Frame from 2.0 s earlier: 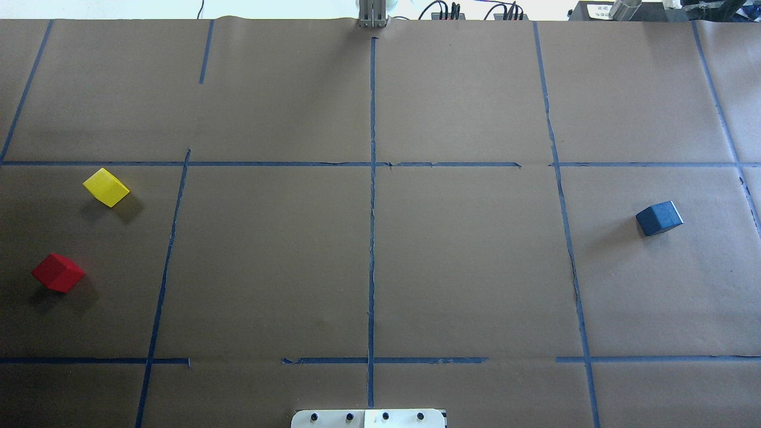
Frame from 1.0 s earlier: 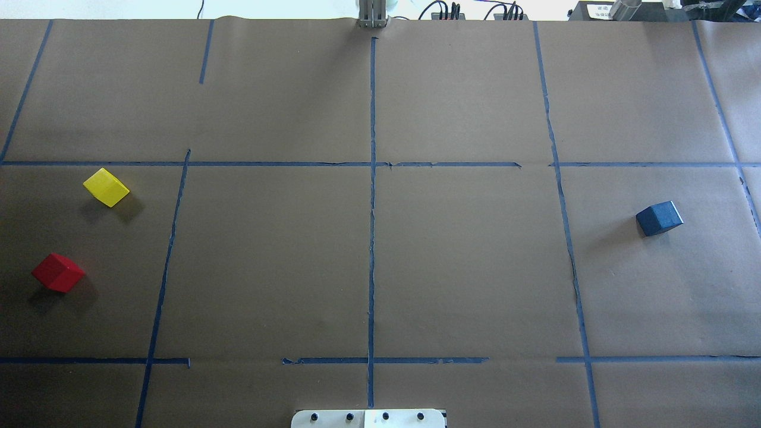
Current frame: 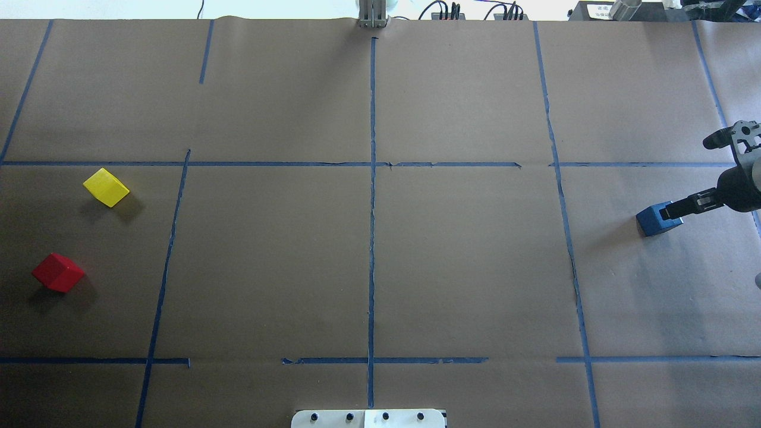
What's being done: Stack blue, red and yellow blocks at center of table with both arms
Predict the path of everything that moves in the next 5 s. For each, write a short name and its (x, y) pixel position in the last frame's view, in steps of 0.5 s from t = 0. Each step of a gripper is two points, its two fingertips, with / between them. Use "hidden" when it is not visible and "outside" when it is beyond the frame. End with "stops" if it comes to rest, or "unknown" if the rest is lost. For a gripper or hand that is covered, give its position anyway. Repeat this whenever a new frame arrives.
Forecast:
blue block: (659, 219) (653, 216) (648, 213) (613, 209) (506, 204) (393, 209) (361, 220) (365, 224) stops
robot's right gripper: (660, 217)/(696, 206) (649, 232)/(685, 220) (639, 230)/(668, 220) (616, 213)/(637, 206) (506, 204)/(529, 202) (380, 211)/(405, 214) (346, 226)/(371, 229) (355, 230)/(380, 232) (348, 220)/(386, 222) (384, 164)/(430, 166) (542, 117)/(586, 109)

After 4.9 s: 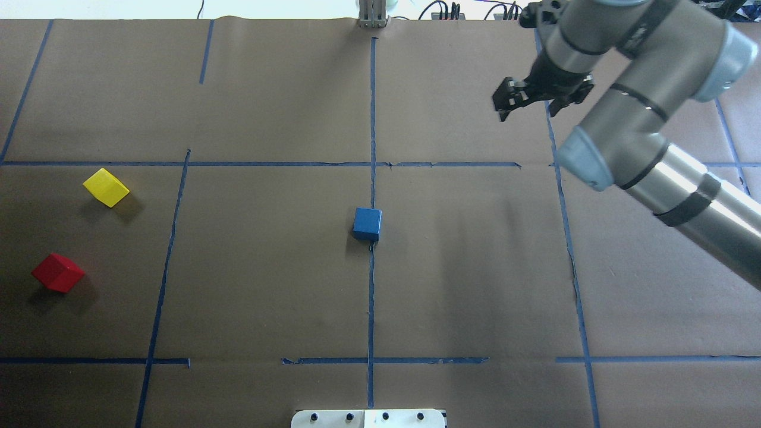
red block: (58, 272) (58, 272) (58, 272) (58, 272) (58, 272) (58, 272) (58, 272) (64, 275) (71, 274) (119, 265) (197, 251)
robot's left gripper: outside outside outside outside (22, 202)/(57, 219) (37, 227)/(72, 246) (45, 251)/(78, 272) (53, 266)/(83, 285) (63, 271)/(81, 284) (92, 254)/(112, 265) (171, 215)/(196, 223)
robot's right gripper: (505, 121)/(550, 116) (689, 133)/(730, 117) outside outside stops

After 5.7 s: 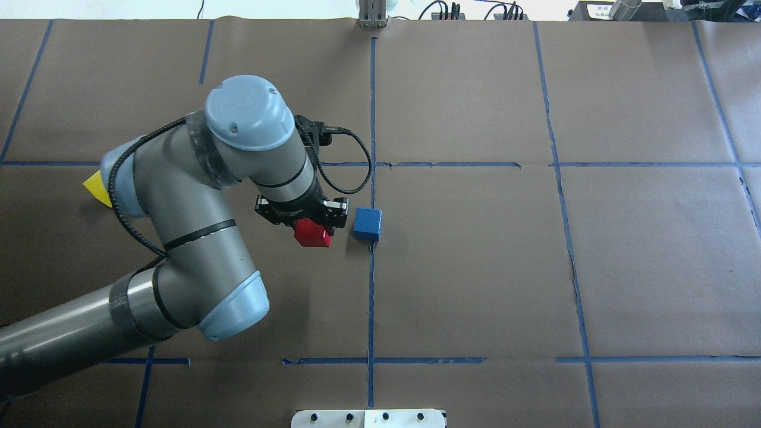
red block: (313, 231) (340, 227) (367, 224) (366, 223) (365, 220) stops
robot's left gripper: (302, 228)/(331, 230) (347, 222)/(375, 224) (355, 222)/(383, 224) (355, 221)/(382, 223) (355, 219)/(381, 221) (355, 219)/(382, 221) (357, 216)/(386, 218) (343, 191)/(389, 194) (266, 163)/(311, 173) (119, 148)/(152, 171) (82, 162)/(107, 187)

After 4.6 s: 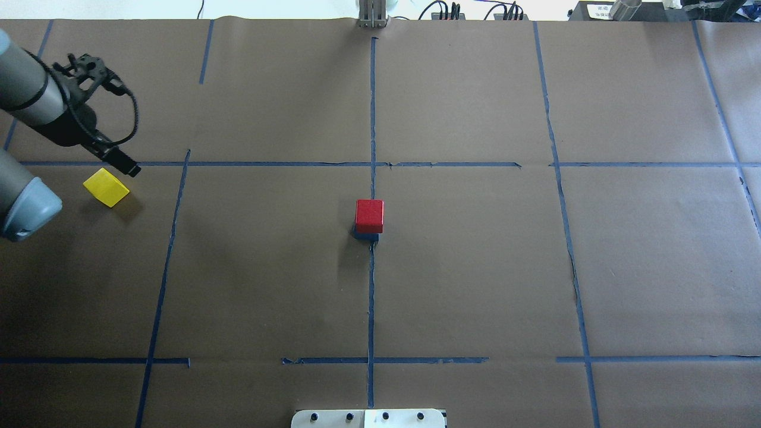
yellow block: (106, 187) (106, 187) (108, 188) (110, 189) (123, 183) (153, 173) (237, 174) (321, 189) (363, 204) (370, 208) (369, 206)
robot's left gripper: (109, 150)/(141, 173) (82, 162)/(106, 187) (86, 168)/(113, 190) (97, 182)/(124, 203) (113, 193)/(128, 205) (144, 174)/(163, 183) (228, 178)/(254, 181) (315, 196)/(344, 196) (354, 215)/(382, 215) stops

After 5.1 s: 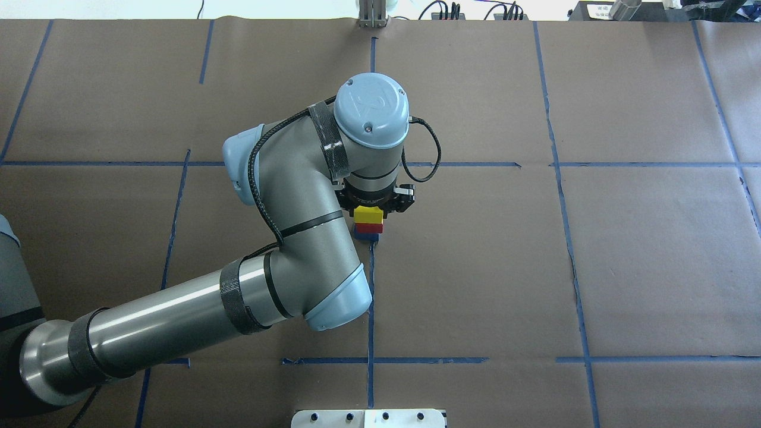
robot's left gripper: (355, 213)/(383, 214) (354, 212)/(383, 214) (351, 211)/(385, 213) (338, 191)/(387, 193) (251, 161)/(301, 168) (72, 139)/(119, 154) outside outside outside outside outside

